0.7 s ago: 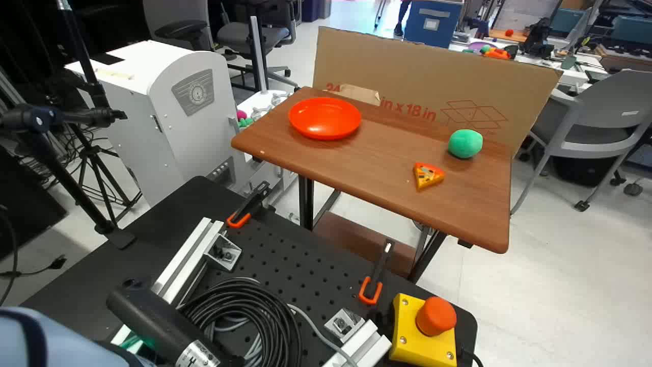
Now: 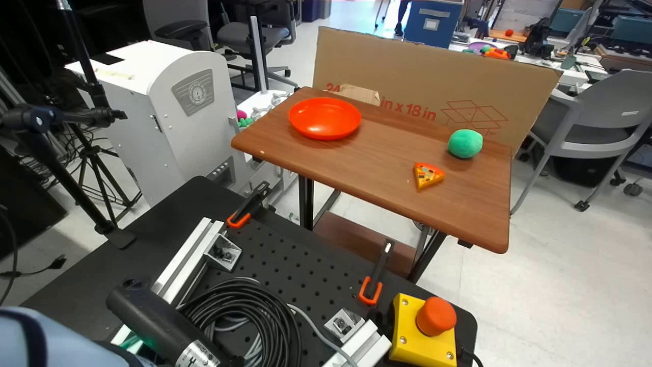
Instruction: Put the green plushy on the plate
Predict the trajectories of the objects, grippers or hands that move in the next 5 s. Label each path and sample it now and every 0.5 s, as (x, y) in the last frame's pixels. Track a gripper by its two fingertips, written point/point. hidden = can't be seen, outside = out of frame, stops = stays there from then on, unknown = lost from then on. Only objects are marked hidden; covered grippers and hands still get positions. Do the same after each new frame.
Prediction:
green plushy: (466, 144) (466, 144) (466, 144) (466, 144) (466, 144) (466, 144) (465, 143) (465, 138) (452, 110) (408, 79) (358, 89)
gripper: outside outside (487, 29)/(443, 7) (498, 67)/(463, 48) (491, 105)/(460, 89) (487, 134)/(455, 121) (487, 145)/(455, 133) (475, 150)/(457, 143) (462, 116)/(454, 113) (411, 72)/(404, 69) (359, 93)/(351, 91)

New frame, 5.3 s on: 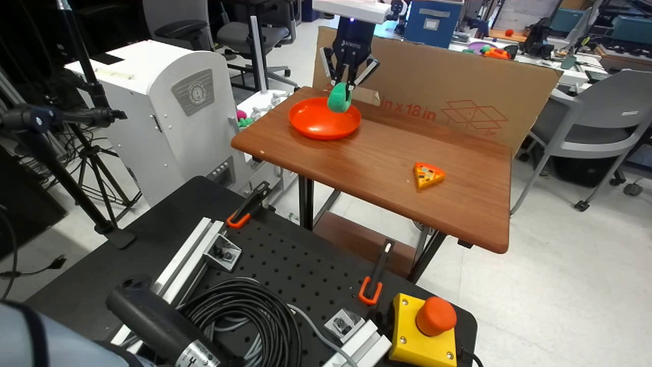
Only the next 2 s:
green plushy: (339, 98) (339, 112) (340, 117) stops
gripper: (344, 101)/(336, 99) (348, 115)/(333, 112) (361, 113)/(328, 107) (364, 120)/(329, 113) (391, 125)/(352, 117)

